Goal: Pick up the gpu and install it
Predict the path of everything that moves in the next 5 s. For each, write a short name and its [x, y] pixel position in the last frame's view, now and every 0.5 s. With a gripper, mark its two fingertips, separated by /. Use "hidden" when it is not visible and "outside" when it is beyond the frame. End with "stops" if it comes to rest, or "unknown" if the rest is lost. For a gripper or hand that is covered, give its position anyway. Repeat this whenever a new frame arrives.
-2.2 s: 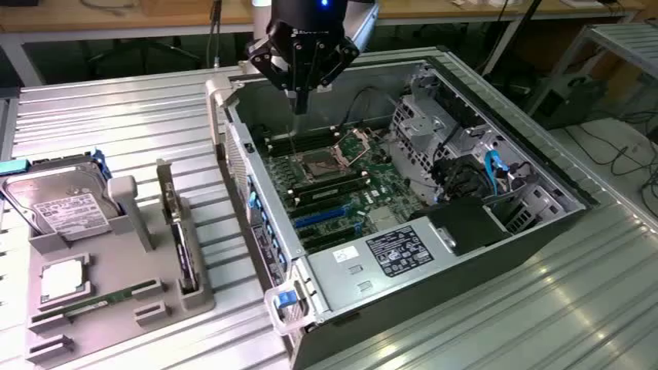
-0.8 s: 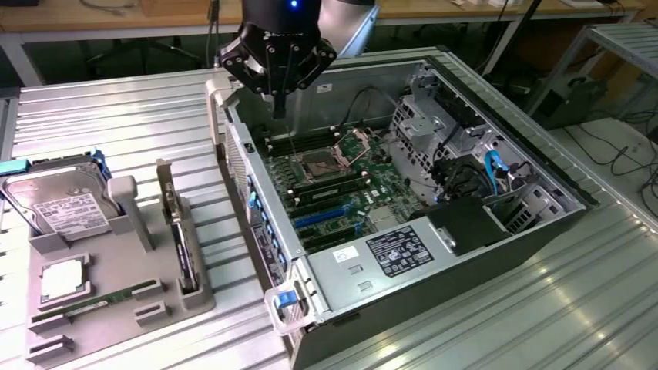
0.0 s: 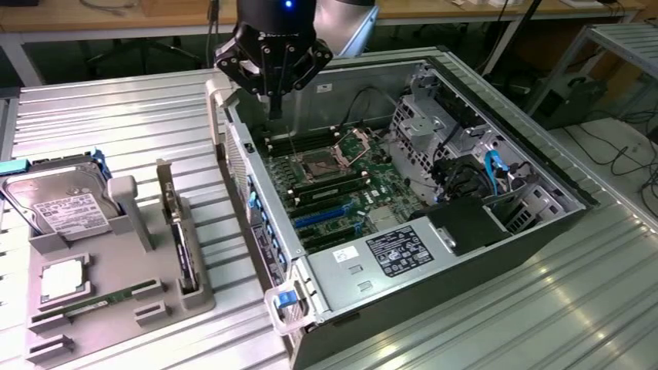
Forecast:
gripper: [274, 115]/[274, 115] [271, 116]/[271, 116] [267, 117]/[267, 117] [264, 118]/[263, 118] [260, 119]/[259, 119] [256, 122]/[255, 123] [252, 125]/[251, 125] [245, 128]/[245, 128] [241, 131]/[240, 131] [236, 134]/[236, 134] [231, 137]/[230, 137]

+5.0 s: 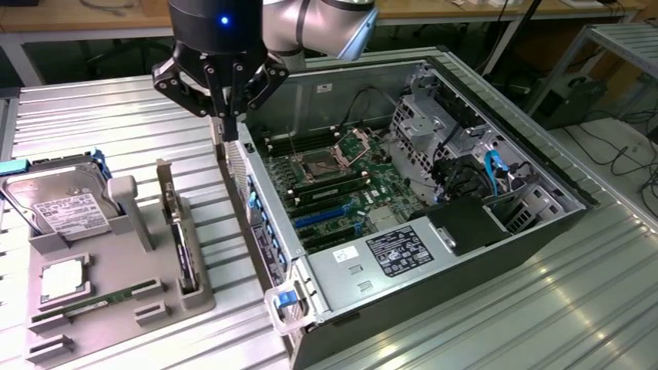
gripper: [231, 137]/[230, 137] [224, 140]/[223, 140] [217, 142]/[217, 142] [209, 145]/[209, 145] [202, 148]/[202, 148] [195, 151]/[194, 151] [187, 154]/[187, 154] [180, 157]/[180, 157] [173, 159]/[172, 160] [164, 163]/[163, 163] [156, 165]/[156, 165]

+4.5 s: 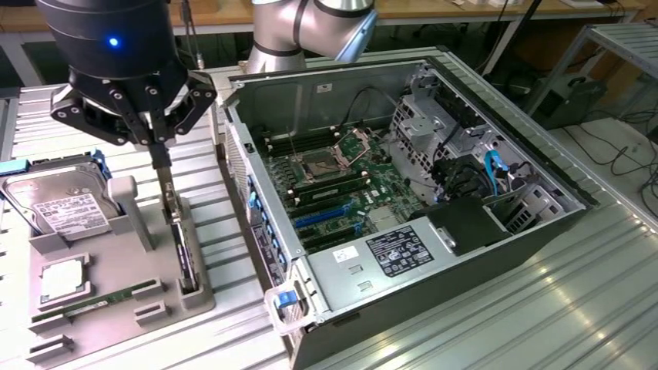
gripper: [164, 163]/[163, 163] [156, 165]/[156, 165] [156, 165]/[155, 165] [156, 165]/[155, 165] [157, 165]/[155, 165] [169, 162]/[142, 168] [178, 159]/[132, 169] [184, 159]/[125, 170] [185, 163]/[127, 174] stops

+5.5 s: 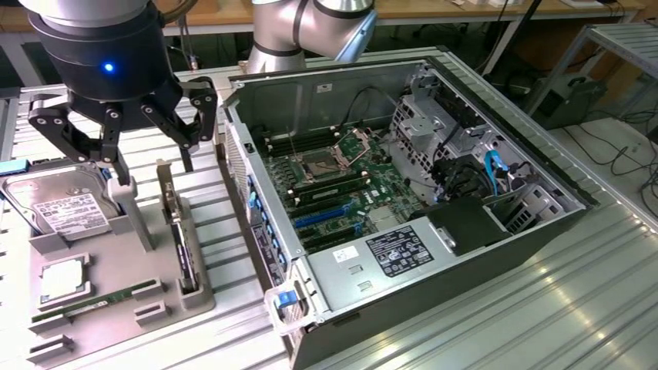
gripper: [186, 168]/[129, 179] [186, 168]/[129, 179] [186, 170]/[130, 181] [187, 174]/[132, 185] [188, 178]/[133, 189] [190, 184]/[136, 196] [191, 189]/[137, 201] [191, 192]/[138, 204] [191, 196]/[140, 209] [192, 200]/[142, 213] [194, 206]/[144, 218]

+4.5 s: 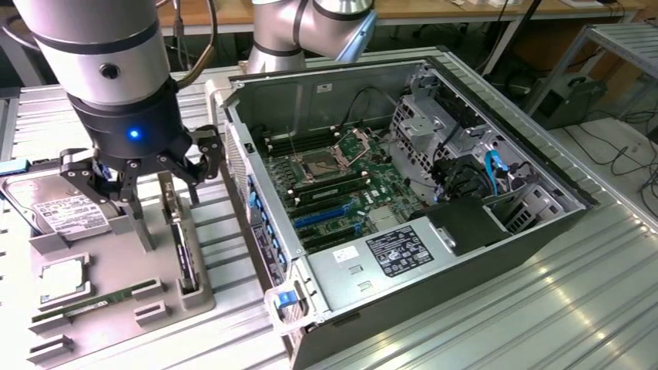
gripper: [192, 200]/[142, 213] [194, 206]/[144, 218] [196, 213]/[146, 226] [197, 218]/[149, 231] [198, 222]/[150, 235] [199, 226]/[152, 239] [200, 230]/[154, 243] [201, 234]/[156, 247] [201, 237]/[157, 250] [202, 240]/[159, 254] [203, 244]/[160, 257]

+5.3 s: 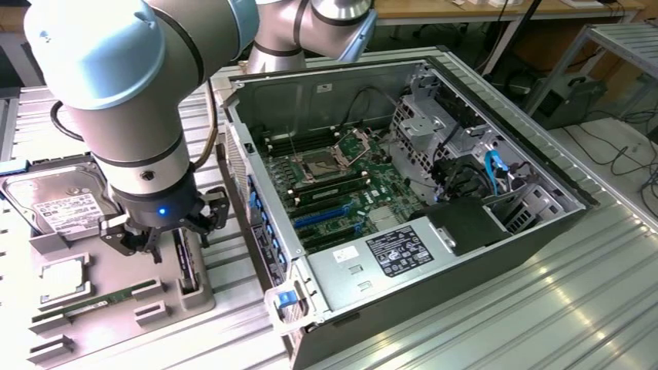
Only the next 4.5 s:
gripper: [203, 244]/[161, 258] [203, 244]/[161, 257] [202, 242]/[160, 255] [203, 243]/[161, 256] [200, 245]/[164, 256] [198, 246]/[167, 256] [198, 246]/[167, 256] [192, 249]/[173, 255] stops

